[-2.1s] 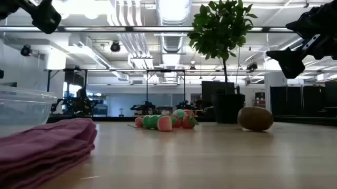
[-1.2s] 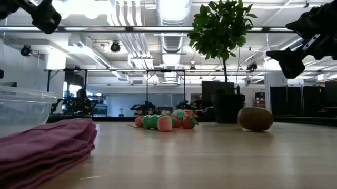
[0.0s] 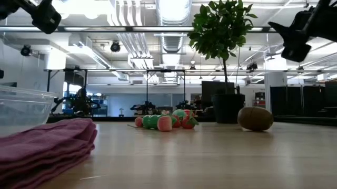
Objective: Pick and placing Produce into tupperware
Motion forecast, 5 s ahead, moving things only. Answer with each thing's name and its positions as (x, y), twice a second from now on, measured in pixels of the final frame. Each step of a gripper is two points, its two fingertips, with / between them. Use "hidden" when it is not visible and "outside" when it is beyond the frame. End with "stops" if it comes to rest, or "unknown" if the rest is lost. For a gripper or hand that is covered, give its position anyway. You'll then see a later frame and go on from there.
robot's left gripper: outside outside outside outside (82, 19)/outside (64, 44)/(32, 35) (61, 75)/(39, 65) (64, 85)/(42, 80) (65, 79)/(44, 77) (54, 89)/(29, 89) (46, 100)/(21, 101)
robot's right gripper: outside/(267, 25) (262, 17)/(257, 42) (255, 26)/(252, 51) (255, 24)/(252, 49) (255, 24)/(252, 49) (255, 24)/(252, 50) (254, 26)/(252, 52) (254, 26)/(252, 52) (254, 26)/(252, 52) (253, 29)/(251, 54) (253, 30)/(251, 56)

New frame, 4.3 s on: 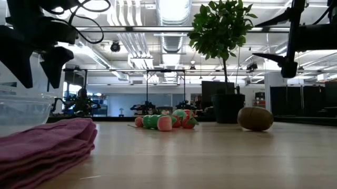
robot's left gripper: (55, 87)/(30, 86) (48, 96)/(22, 96) (47, 103)/(21, 104) (76, 67)/(62, 61) (117, 43)/(108, 42) (144, 70)/(149, 58) (159, 59)/(172, 41) (153, 78)/(166, 69) (154, 105)/(156, 105) (161, 103)/(165, 101) (160, 114)/(163, 113)
robot's right gripper: (253, 29)/(252, 55) (253, 29)/(251, 55) (252, 31)/(251, 58) (252, 34)/(252, 61) (246, 30)/(250, 56) (261, 27)/(270, 48) (273, 25)/(280, 47) (271, 27)/(279, 48) (271, 36)/(283, 55) (270, 37)/(283, 56) (269, 38)/(282, 56)

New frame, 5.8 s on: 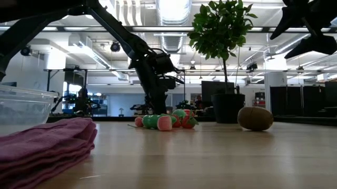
pale pink toy produce: hidden hidden hidden (148, 82) (95, 71) (29, 58) hidden hidden hidden hidden hidden
robot's left gripper: (164, 118)/(166, 118) (162, 122)/(163, 122) (163, 122)/(163, 122) (155, 97)/(155, 96) (108, 59)/(108, 57) (30, 63)/(25, 58) outside outside (135, 52)/(143, 45) (149, 83)/(154, 78) (146, 96)/(141, 97)
robot's right gripper: (270, 42)/(284, 59) (273, 44)/(287, 61) (274, 45)/(288, 61) (274, 45)/(288, 61) (277, 45)/(289, 61) (282, 43)/(291, 61) (279, 44)/(291, 61) (278, 47)/(290, 63) (282, 46)/(292, 63) (282, 46)/(292, 63) (279, 47)/(290, 63)

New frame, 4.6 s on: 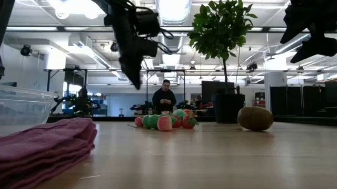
reddish pink toy produce: (140, 122) (140, 122) (140, 122) (140, 122) (140, 122) hidden hidden (8, 112) hidden hidden hidden
robot's left gripper: (139, 89)/(139, 87) (145, 102)/(140, 103) (143, 120)/(137, 122) (141, 124)/(137, 126) (143, 125)/(140, 127) (142, 125)/(140, 126) (131, 98)/(130, 98) (34, 71)/(34, 69) (75, 64)/(69, 54) (128, 110)/(118, 114) (164, 105)/(158, 105)

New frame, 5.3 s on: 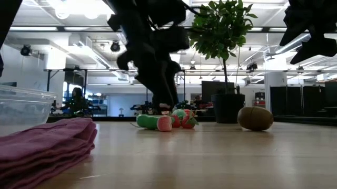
pink toy fruit chunk: (164, 123) (164, 123) (163, 123) (163, 123) (162, 123) (142, 101) (72, 72) (13, 79) hidden hidden hidden
robot's left gripper: (175, 105)/(170, 105) (171, 117)/(167, 119) (161, 127)/(156, 129) (164, 124)/(159, 127) (165, 122)/(162, 124) (157, 106)/(154, 107) (73, 61)/(72, 59) outside/(3, 89) (47, 74)/(51, 66) (114, 92)/(130, 87) (142, 116)/(159, 112)

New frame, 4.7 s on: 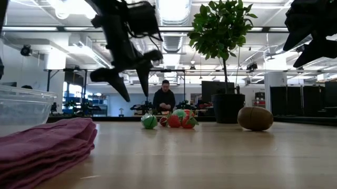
green toy pea pod: (149, 121) (148, 121) (144, 121) (147, 108) (80, 67) (25, 65) (12, 82) (8, 100) (4, 118) stops
robot's left gripper: (130, 102)/(146, 96) (142, 122)/(159, 118) (139, 124)/(151, 122) (143, 117)/(151, 115) (81, 69)/(87, 68) (11, 55)/(20, 55) outside (41, 66)/(55, 57) (138, 64)/(139, 63) (147, 94)/(143, 96) (159, 106)/(155, 107)

